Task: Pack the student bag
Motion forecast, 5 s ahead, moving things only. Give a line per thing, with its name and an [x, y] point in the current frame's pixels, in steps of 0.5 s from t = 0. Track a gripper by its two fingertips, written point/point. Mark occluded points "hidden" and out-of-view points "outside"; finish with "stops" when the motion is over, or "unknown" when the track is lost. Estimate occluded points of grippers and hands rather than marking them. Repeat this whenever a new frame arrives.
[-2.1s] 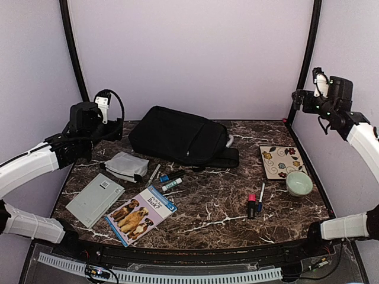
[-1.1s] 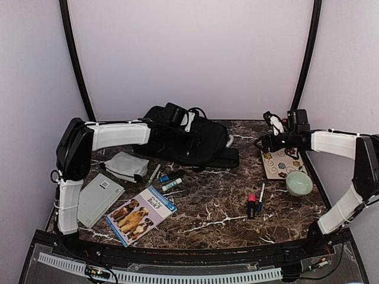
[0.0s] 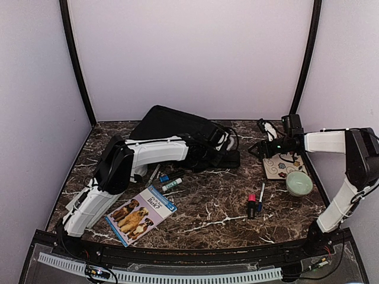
black backpack: [181, 138] [191, 140] [209, 159] [210, 163] [208, 162] stops
pink and black highlighter: [251, 206] [251, 206] [250, 234] [250, 241] [250, 241] [250, 241] hidden [249, 230] stops
left gripper: [225, 157]/[223, 161] [231, 166]/[230, 168] [230, 189]/[229, 192] [209, 190]/[207, 195] [181, 179]/[178, 187] [168, 173]/[165, 182] [168, 173]/[165, 182] [169, 172]/[165, 181] [172, 163]/[168, 172] [175, 156]/[171, 165] [188, 167]/[185, 173]
right gripper: [249, 150]/[259, 159] [257, 136]/[266, 143] [261, 132]/[271, 140] [257, 155]/[268, 160] [249, 197]/[261, 197] [227, 243]/[246, 246] [226, 251]/[242, 248] [236, 234]/[246, 235] [233, 202]/[244, 204] [229, 179]/[240, 181] [224, 170]/[233, 171]

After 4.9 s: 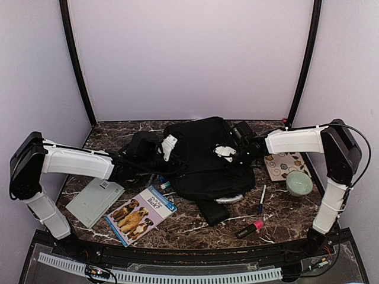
black backpack: [207, 162] [205, 160] [204, 160] [203, 160] [203, 160] [203, 160] [204, 156] [207, 151] [208, 150] stops
dog picture book: [141, 215] [141, 215] [141, 215] [141, 215] [141, 215] [141, 215] [139, 214] [144, 215] [147, 215] [152, 214] [157, 213]
white and green glue stick: [171, 183] hidden hidden [169, 182] [169, 182] [169, 182] hidden hidden hidden hidden [173, 176]
left gripper: [187, 164]/[184, 171] [193, 179]/[190, 184] [184, 179]/[180, 187] [166, 172]/[160, 186] [141, 188]/[132, 199] [134, 197]/[126, 206] [136, 200]/[128, 208] [138, 207]/[127, 212] [140, 210]/[129, 215] [142, 212]/[131, 218] [147, 213]/[137, 222]
right gripper: [225, 172]/[235, 173] [219, 160]/[225, 162] [220, 164]/[226, 167] [222, 178]/[229, 181] [202, 197]/[216, 198] [179, 215]/[193, 215] [171, 208]/[183, 210] [171, 199]/[183, 202] [172, 204]/[183, 205] [173, 212]/[181, 210] [173, 207]/[180, 205]

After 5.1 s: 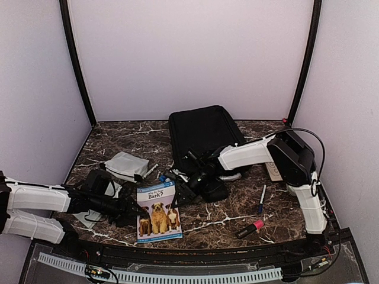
dog picture book: [158, 212] [155, 207] [151, 197] [159, 165] [174, 140] [184, 134] [182, 128] [181, 126] [187, 123] [237, 96] [265, 97]
left gripper: [148, 213]/[139, 222] [146, 201]/[142, 204] [141, 192]/[139, 195] [148, 162]/[147, 164] [160, 139]/[159, 141] [170, 133]/[169, 135] [167, 129]/[167, 131] [166, 127]/[165, 129] [167, 125]/[165, 129] [201, 134]/[197, 140] [230, 155]/[225, 162]
right gripper: [173, 205]/[179, 204] [170, 204]/[177, 204] [176, 206]/[186, 206] [196, 155]/[203, 158] [207, 131]/[213, 135] [197, 138]/[198, 142] [199, 146]/[200, 149] [198, 146]/[200, 148] [203, 143]/[204, 145] [250, 117]/[251, 120] [275, 118]/[277, 120]

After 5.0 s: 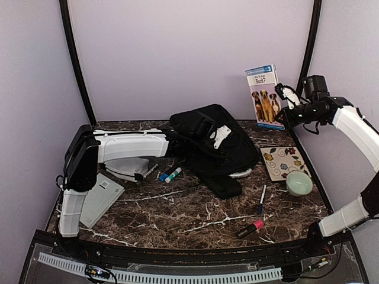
dog picture book: [265, 97] [263, 101] [263, 102] [261, 99] [258, 91] [246, 129] [235, 162] [225, 164] [218, 159] [214, 160] [213, 157]
left gripper: [230, 155]/[225, 162] [228, 166]/[223, 170] [230, 167]/[227, 169] [232, 160]/[230, 162] [226, 144]/[224, 146] [213, 120]/[211, 122] [209, 120]/[207, 122] [208, 122]/[207, 124] [209, 128]/[208, 131] [211, 131]/[209, 133] [210, 132]/[209, 134]
right gripper: [275, 118]/[277, 120] [274, 121]/[275, 123] [274, 122]/[275, 124] [272, 119]/[273, 122] [270, 114]/[271, 117] [260, 148]/[261, 151] [251, 174]/[252, 177] [240, 173]/[241, 175] [232, 166]/[233, 168] [228, 166]/[229, 168] [226, 164]/[227, 167]

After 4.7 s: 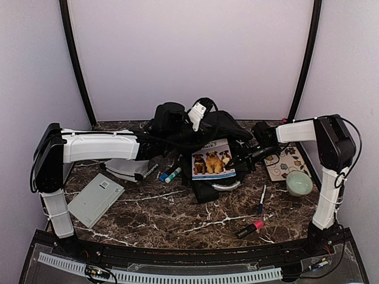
dog picture book: [212, 159] [213, 156] [215, 152] [215, 151] [218, 153] [215, 151] [213, 151] [213, 150] [212, 150] [210, 148] [208, 148]
left gripper: [211, 131]/[210, 134] [210, 132]/[209, 134] [209, 132]/[208, 135] [208, 132]/[207, 134] [208, 130]/[207, 133] [207, 131]/[206, 133] [205, 131]/[204, 133] [204, 130]/[203, 133] [204, 131]/[203, 133] [203, 132]/[202, 134] [203, 136]/[202, 138]
right gripper: [226, 166]/[227, 168] [226, 163]/[227, 165] [227, 159]/[228, 162] [227, 165]/[229, 169] [227, 176]/[235, 179] [228, 171]/[237, 173] [229, 171]/[238, 173] [225, 165]/[235, 168] [222, 168]/[233, 171] [221, 168]/[231, 171] [226, 174]/[237, 176]

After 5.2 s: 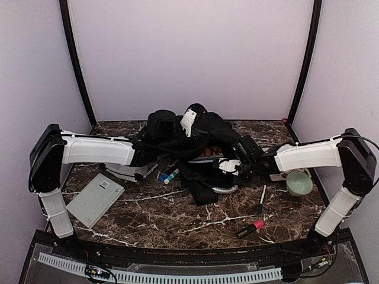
grey notebook: [95, 200] [95, 200] [95, 200] [95, 200] [95, 200] [99, 201] [107, 204] [111, 205] [122, 208] [143, 212] [163, 212]
left gripper: [205, 138]/[204, 140] [211, 145]/[206, 151] [169, 139]/[163, 148] [104, 153]/[98, 164] [92, 175]/[77, 186] [99, 181]/[82, 192] [111, 183]/[92, 194] [115, 184]/[96, 192] [122, 196]/[102, 202] [139, 206]/[121, 209] [156, 210]/[138, 214]
right gripper: [232, 182]/[244, 184] [225, 196]/[239, 198] [217, 190]/[231, 192] [203, 197]/[215, 197] [199, 207]/[212, 204] [195, 208]/[209, 205] [186, 208]/[200, 205] [175, 199]/[189, 200] [166, 201]/[180, 201] [169, 207]/[181, 205] [173, 206]/[182, 204]

